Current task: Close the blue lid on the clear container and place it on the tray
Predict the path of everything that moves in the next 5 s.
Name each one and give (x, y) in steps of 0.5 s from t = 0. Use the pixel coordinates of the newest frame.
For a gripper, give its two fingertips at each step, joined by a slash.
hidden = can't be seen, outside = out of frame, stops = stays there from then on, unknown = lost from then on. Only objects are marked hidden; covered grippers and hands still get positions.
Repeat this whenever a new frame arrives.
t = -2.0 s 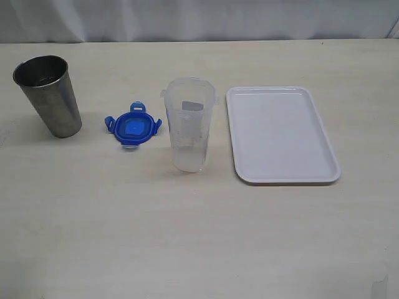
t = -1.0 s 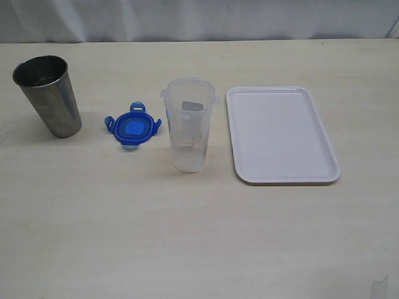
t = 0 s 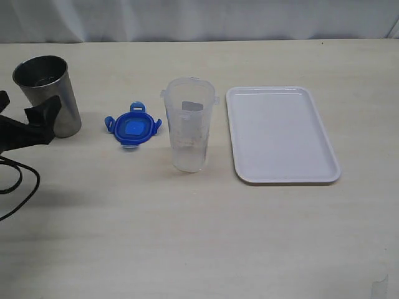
stainless steel cup: (49, 95) (49, 95) (49, 95) (49, 95) (49, 95) (49, 95) (50, 95) (62, 97) (95, 57) (129, 51) (137, 52)
robot's left gripper: (9, 94)/(57, 100) (21, 87)/(67, 95) (34, 93)/(77, 100) (35, 83)/(78, 91) (37, 83)/(79, 91) (39, 82)/(81, 90) (39, 80)/(81, 88) (57, 82)/(91, 93) (94, 42)/(126, 58) (130, 34)/(160, 54) (142, 33)/(170, 57)

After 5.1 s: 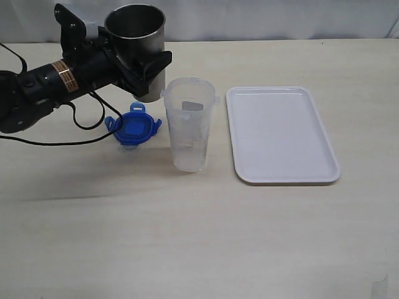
stainless steel cup: (139, 52) (149, 53) (152, 52) (153, 51) (154, 50) (154, 47) (154, 44) (153, 42) (154, 38) stops
robot's left gripper: (144, 33)/(171, 55) (155, 36)/(180, 59) (160, 35)/(184, 60) (160, 34)/(184, 60) (162, 35)/(184, 66) (162, 33)/(183, 70) (162, 28)/(181, 69) (159, 22)/(179, 64) (161, 14)/(182, 58) (162, 13)/(181, 59) (162, 14)/(179, 61)

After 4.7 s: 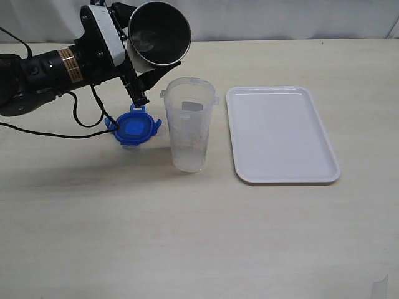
stainless steel cup: (156, 37) (157, 37) (157, 38) (157, 39) (157, 40) (157, 42) (157, 43) (157, 45) (158, 46) (157, 44) (141, 28)
robot's left gripper: (162, 15)/(180, 61) (162, 14)/(179, 61) (163, 14)/(179, 62) (163, 13)/(178, 62) (164, 13)/(178, 62) (164, 13)/(177, 62) (165, 13)/(176, 62) (165, 13)/(176, 61) (166, 13)/(175, 61) (166, 13)/(175, 61) (151, 6)/(172, 50)

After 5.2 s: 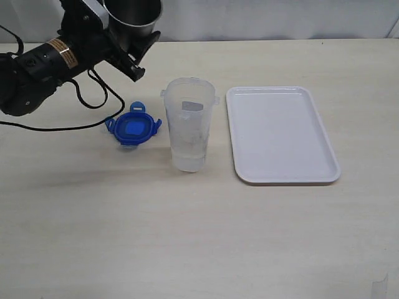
stainless steel cup: (130, 19) (97, 31) (70, 53) (54, 52) (51, 63) stops
robot's left gripper: (128, 1)/(159, 34) (84, 13)/(120, 21) (59, 40)/(93, 45) (38, 39)/(75, 40) (38, 50)/(74, 51) (35, 50)/(71, 50) (30, 52)/(76, 53) (26, 68)/(73, 69) (11, 67)/(57, 67) (48, 76)/(48, 77) (55, 92)/(77, 98)

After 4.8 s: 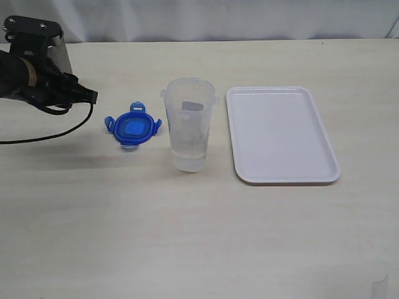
blue lid with tabs: (133, 126) (133, 126) (133, 126) (133, 126) (133, 126) (133, 126) (133, 126) (133, 126) (132, 122) (131, 118) (130, 99)
robot's left gripper: (58, 88)/(81, 94) (90, 110)/(108, 115) (103, 110)/(121, 114) (104, 114)/(121, 117) (104, 118)/(121, 121) (104, 121)/(121, 124) (104, 120)/(121, 123) (104, 120)/(121, 123) (111, 121)/(113, 121) (109, 106)/(111, 107) (121, 81)/(122, 82)

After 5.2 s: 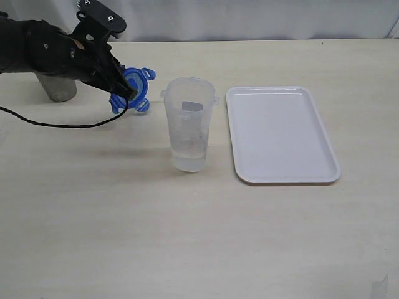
blue lid with tabs: (130, 88) (135, 56) (162, 35) (183, 44) (172, 34) (176, 36) (180, 37) (183, 40) (187, 50) (185, 55) (194, 61)
robot's left gripper: (120, 69)/(121, 70) (125, 39)/(126, 41) (158, 13)/(158, 15) (177, 20)/(178, 22) (160, 12)/(161, 14) (170, 22)/(171, 25) (168, 26)/(169, 28) (184, 8)/(185, 10) (188, 28)/(188, 30) (184, 28)/(184, 30) (198, 40)/(197, 43)

